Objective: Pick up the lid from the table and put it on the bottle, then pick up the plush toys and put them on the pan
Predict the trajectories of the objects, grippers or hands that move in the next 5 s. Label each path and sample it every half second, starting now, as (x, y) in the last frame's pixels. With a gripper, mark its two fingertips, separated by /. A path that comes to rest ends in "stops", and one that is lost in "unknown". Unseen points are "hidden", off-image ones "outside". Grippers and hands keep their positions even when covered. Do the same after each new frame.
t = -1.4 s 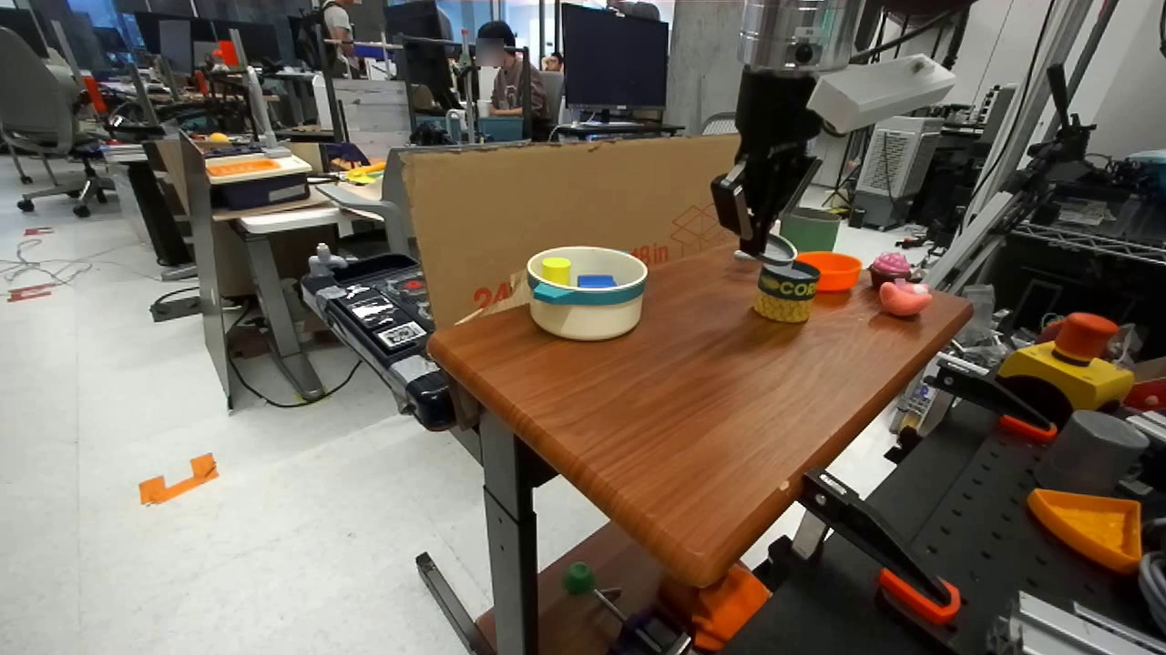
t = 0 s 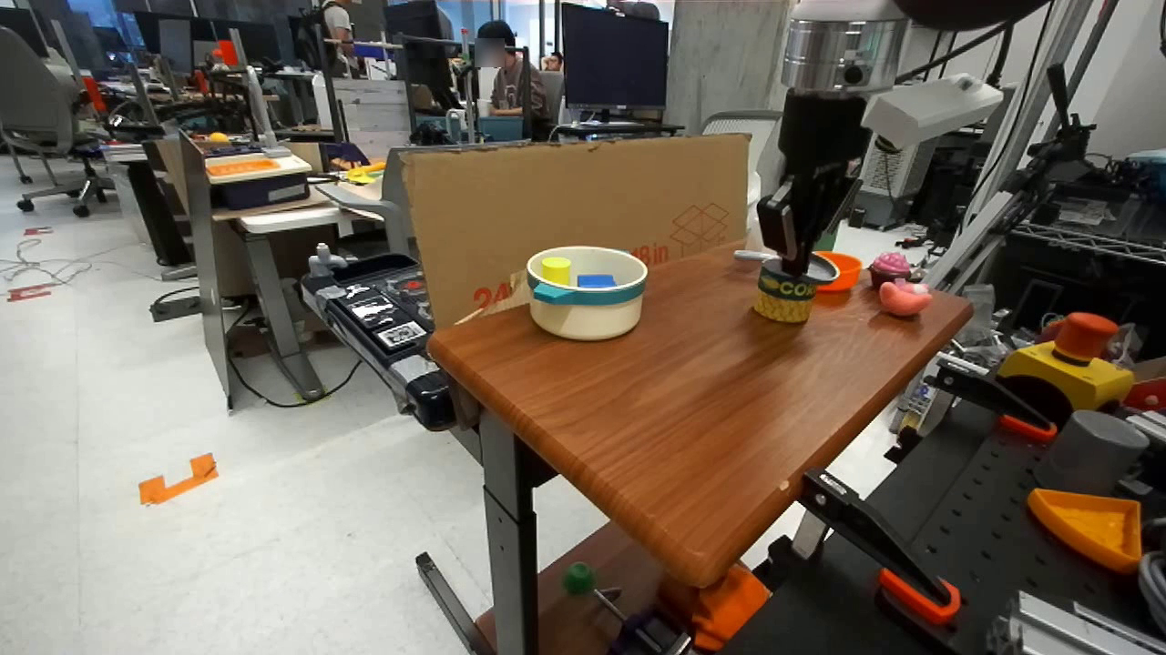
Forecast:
gripper: (794, 272)/(790, 275) (792, 264)/(788, 266) (789, 251)/(784, 253) (787, 250)/(783, 252) (787, 251)/(783, 253) (800, 244)/(773, 258) (811, 230)/(766, 255) (816, 224)/(769, 246) (835, 202)/(780, 213) (859, 196)/(803, 205) (886, 205)/(825, 213)

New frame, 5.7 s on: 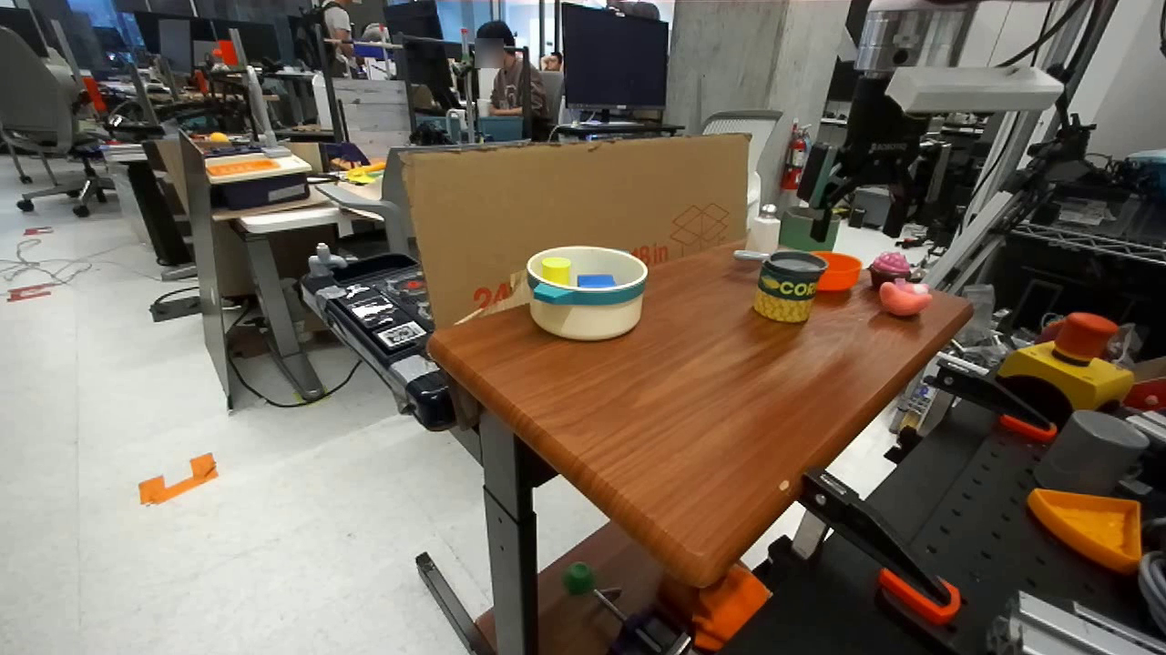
gripper: (887, 236)/(820, 241) (883, 226)/(815, 227) (885, 208)/(817, 205) (897, 212)/(828, 207) (923, 220)/(849, 210) (934, 251)/(858, 242) (939, 258)/(861, 248) (934, 251)/(858, 238) (932, 257)/(856, 244) (934, 264)/(857, 249) (947, 278)/(867, 263)

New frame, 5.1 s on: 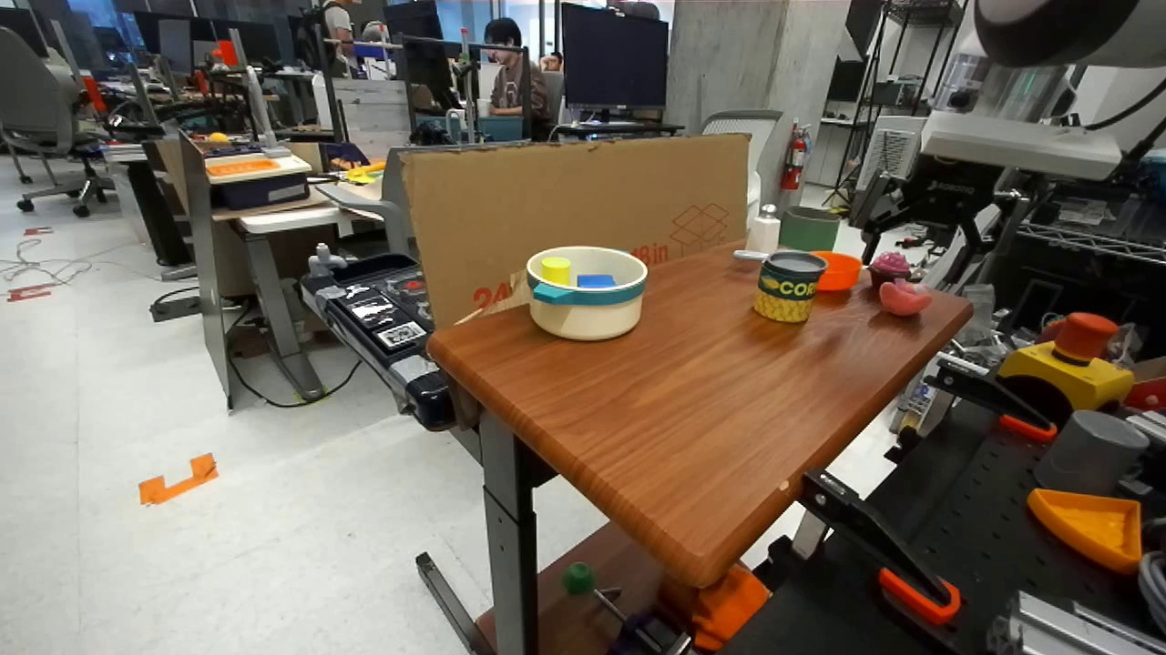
pink plush toy: (904, 298) (904, 298) (904, 298) (905, 298) (907, 298) (900, 298) (888, 293) (877, 288) (867, 281) (842, 258) (832, 244)
gripper: (948, 280)/(868, 265) (949, 282)/(868, 266) (955, 285)/(874, 269) (962, 294)/(880, 280) (948, 299)/(891, 288) (919, 298)/(909, 296) (909, 295)/(904, 294) (889, 282)/(885, 282) (878, 278)/(874, 277) (858, 255)/(854, 254) (849, 244)/(844, 243)

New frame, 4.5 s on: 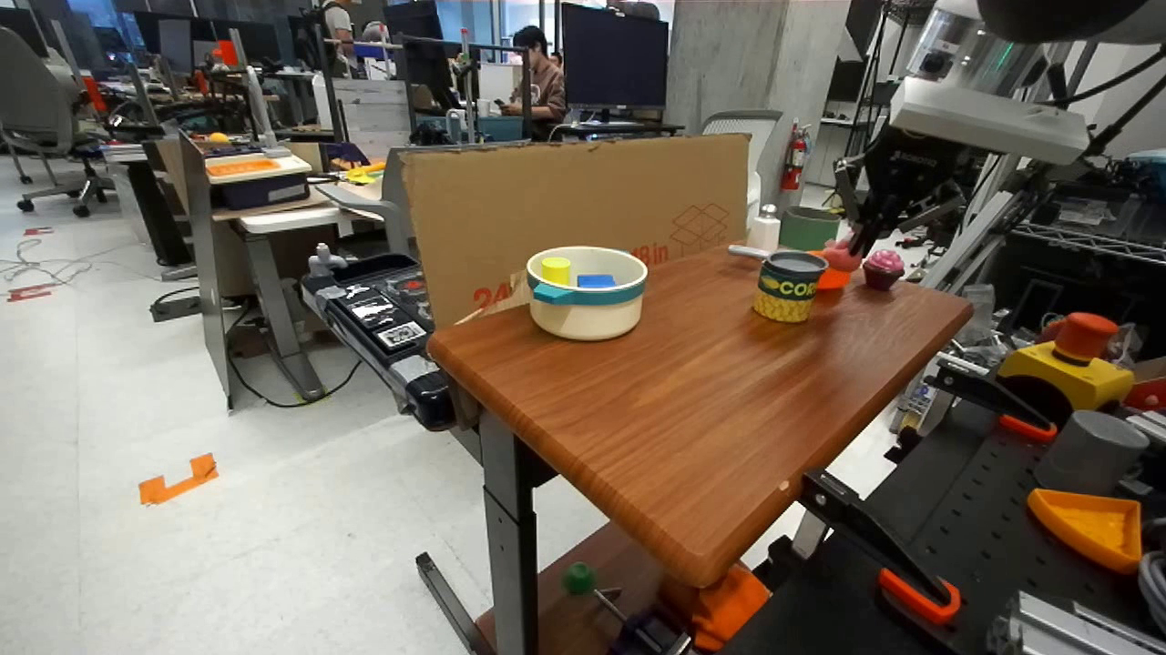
pink plush toy: (840, 257) (831, 243) (830, 225) (828, 214) (822, 226) (818, 239) (819, 258) stops
gripper: (857, 254)/(853, 253) (848, 242)/(844, 241) (839, 216)/(835, 214) (844, 209)/(840, 208) (837, 224)/(833, 223) (830, 226)/(827, 225) (844, 226)/(813, 219) (867, 220)/(799, 206) (887, 210)/(816, 193) (911, 228)/(837, 212) (922, 227)/(848, 211)

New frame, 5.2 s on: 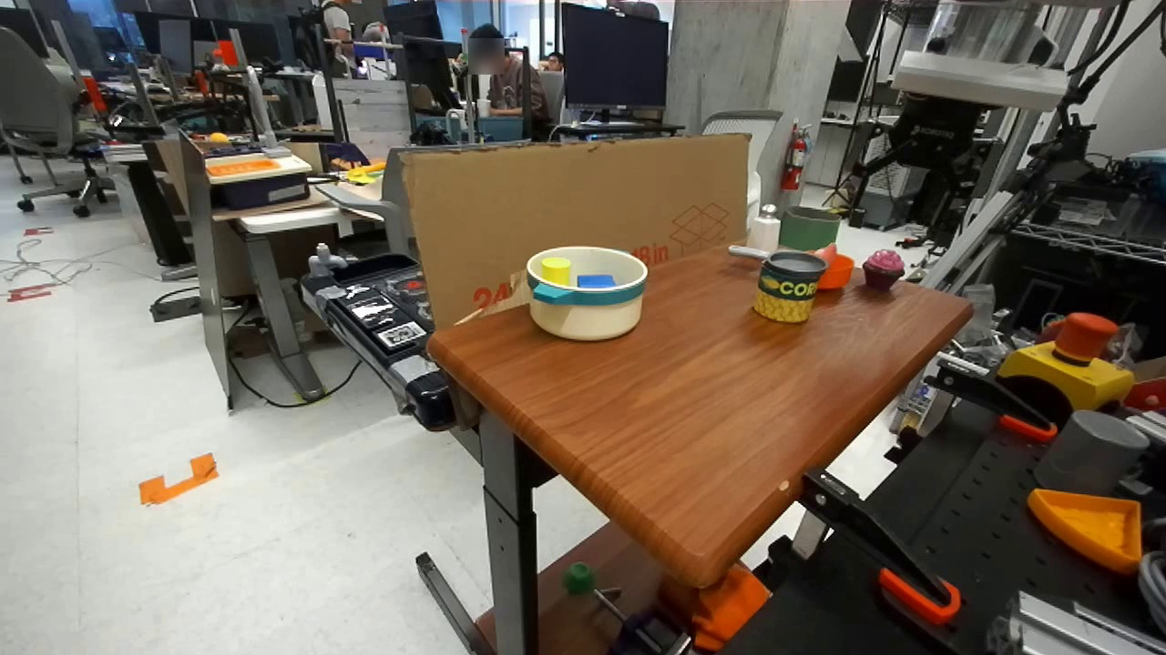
gripper: (932, 224)/(858, 208) (940, 229)/(866, 213) (934, 239)/(861, 224) (921, 254)/(850, 242) (921, 247)/(850, 234) (923, 255)/(852, 242) (924, 258)/(854, 246) (904, 263)/(870, 257) (898, 259)/(870, 254) (892, 259)/(864, 254) (884, 257)/(856, 252)

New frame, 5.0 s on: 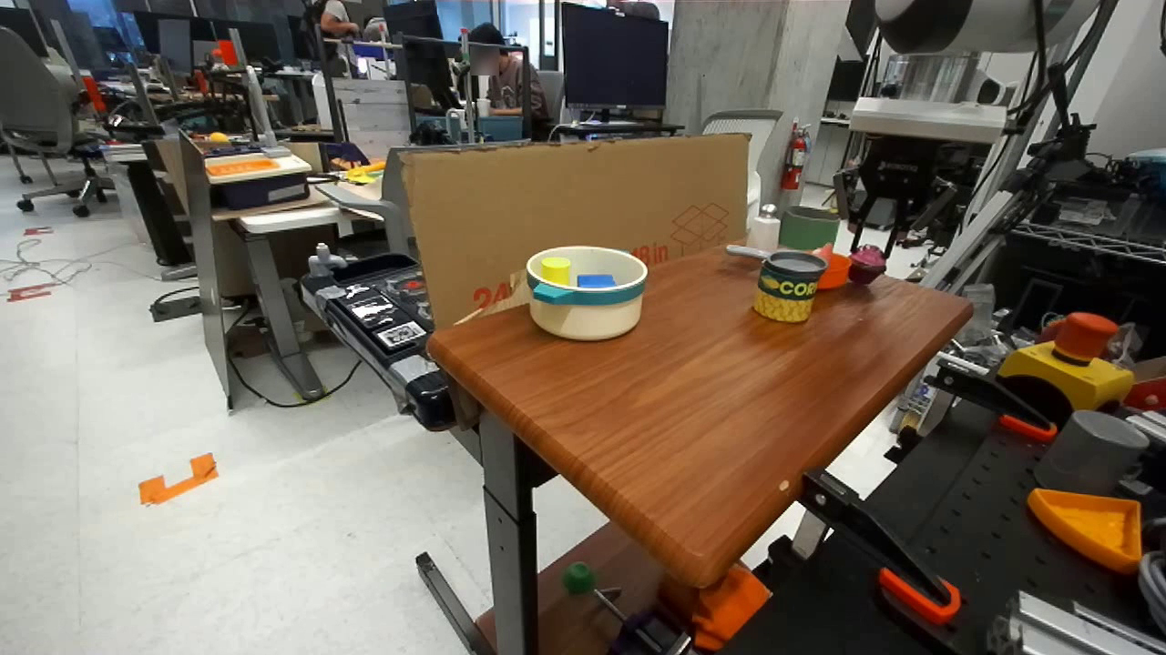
plush cupcake: (867, 266) (865, 258) (862, 246) (845, 238) (835, 235) (833, 236) (837, 241) stops
gripper: (884, 257)/(856, 252) (884, 250)/(855, 245) (882, 237)/(853, 232) (861, 230)/(834, 225) (851, 228)/(824, 223) (850, 229)/(821, 223) (871, 225)/(807, 213) (874, 224)/(806, 213) (873, 225)/(804, 214) (867, 237)/(800, 232) (863, 242)/(799, 240)

